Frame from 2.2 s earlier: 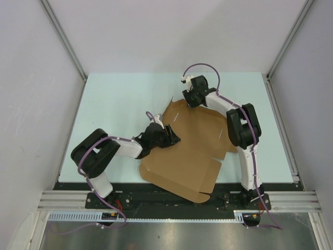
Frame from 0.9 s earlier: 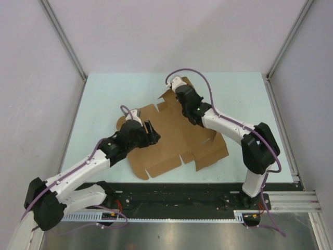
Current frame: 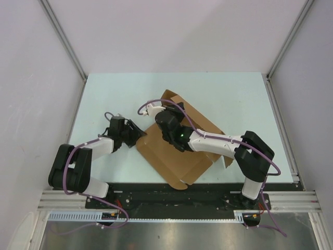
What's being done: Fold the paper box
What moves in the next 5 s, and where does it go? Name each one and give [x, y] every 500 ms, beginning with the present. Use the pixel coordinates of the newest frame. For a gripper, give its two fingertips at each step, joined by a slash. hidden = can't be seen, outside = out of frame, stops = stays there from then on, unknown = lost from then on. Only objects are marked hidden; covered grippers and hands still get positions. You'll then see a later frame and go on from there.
brown cardboard box: [183, 141] [186, 147] [189, 153] [189, 154] [189, 155] [189, 155] [189, 155] [188, 156] [187, 158] [187, 161] [187, 161]
robot's left gripper: [139, 140]/[145, 133] [139, 120]/[145, 113] [158, 114]/[164, 113] [159, 121]/[167, 120] [163, 118]/[172, 118] [169, 116]/[175, 117] [173, 113]/[173, 113] [169, 118]/[169, 118] [171, 124]/[171, 124] [170, 131]/[170, 131] [171, 131]/[171, 131]
robot's right gripper: [182, 102]/[182, 102] [188, 107]/[188, 107] [191, 110]/[191, 110] [189, 112]/[189, 112] [194, 108]/[194, 108] [195, 107]/[195, 107] [195, 108]/[195, 108] [193, 110]/[193, 110] [193, 113]/[193, 113] [188, 119]/[188, 119] [187, 123]/[187, 123]

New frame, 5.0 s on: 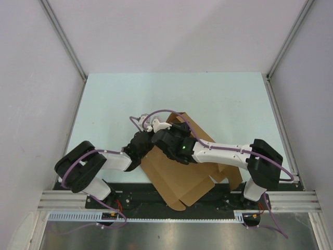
brown cardboard box: [187, 161] [187, 161] [186, 161] [184, 160] [182, 160] stops
robot's left gripper: [171, 131]/[171, 131] [172, 130]/[172, 130] [173, 130]/[173, 130] [173, 131]/[173, 131] [170, 127]/[170, 127] [163, 124]/[163, 124] [161, 127]/[161, 127] stops
robot's right gripper: [187, 123]/[187, 123] [185, 127]/[187, 124] [185, 130]/[189, 123] [181, 124]/[189, 116] [181, 126]/[188, 118] [181, 128]/[184, 124] [177, 134]/[183, 126] [174, 135]/[182, 124] [170, 128]/[181, 116] [182, 98]/[196, 93] [177, 109]/[189, 105]

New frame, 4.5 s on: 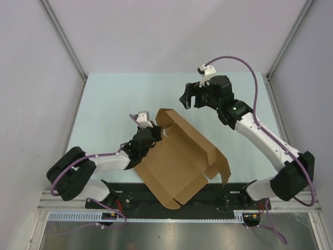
robot's left gripper: [160, 126]/[160, 126] [159, 126]/[159, 126] [158, 126]/[159, 126] [154, 124]/[159, 124] [141, 120]/[150, 118] [142, 125]/[151, 122] [151, 123]/[158, 121] [159, 126]/[165, 125] [160, 127]/[168, 127] [156, 125]/[164, 124] [141, 115]/[150, 113]
robot's right gripper: [180, 99]/[195, 95] [177, 109]/[189, 106] [175, 116]/[184, 113] stops

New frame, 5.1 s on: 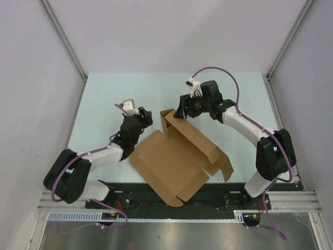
robot's left gripper: [141, 114]/[150, 111] [149, 110]/[157, 109] [153, 107]/[161, 106] [157, 112]/[164, 111] [159, 116]/[165, 116] [161, 123]/[168, 125] [163, 124]/[170, 126] [165, 117]/[173, 120] [165, 116]/[173, 119] [166, 114]/[174, 117] [166, 109]/[178, 114]

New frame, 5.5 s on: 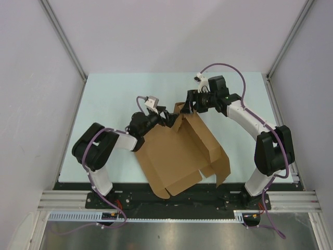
brown cardboard box: [181, 152] [182, 152] [182, 152] [183, 152] [184, 152] [185, 152] [187, 152] [189, 153] [190, 152] [188, 151] [189, 149]
robot's left gripper: [167, 107]/[179, 113] [174, 109]/[179, 113] [168, 108]/[179, 114] [172, 110]/[177, 114] [173, 111]/[175, 114] [170, 110]/[177, 116] [175, 113]/[176, 114] [175, 113]/[176, 114] [173, 110]/[175, 111] stops
robot's right gripper: [181, 112]/[190, 111] [180, 112]/[189, 110] [178, 113]/[187, 110] [178, 113]/[185, 110] [178, 113]/[185, 110] [176, 114]/[184, 111] [176, 113]/[183, 110] [176, 114]/[184, 109] [175, 115]/[188, 106] [181, 112]/[194, 103] [181, 113]/[190, 105]

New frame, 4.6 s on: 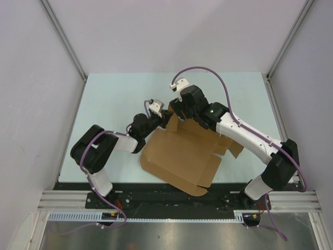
robot's left gripper: [171, 111]/[173, 112] [171, 111]/[172, 112] [171, 111]/[172, 111] [171, 111]/[172, 112] [171, 112]/[177, 115] [177, 113]/[177, 113] [175, 114]/[175, 114] [173, 113]/[173, 113] [171, 117]/[171, 117] [164, 128]/[177, 128] [169, 124]/[177, 124]
robot's right gripper: [181, 112]/[194, 103] [182, 113]/[189, 105] [186, 109]/[187, 107] [186, 109]/[187, 108] [186, 110]/[187, 109] [189, 111]/[189, 111] [186, 113]/[187, 113] [187, 112]/[188, 112] [183, 116]/[184, 116] stops

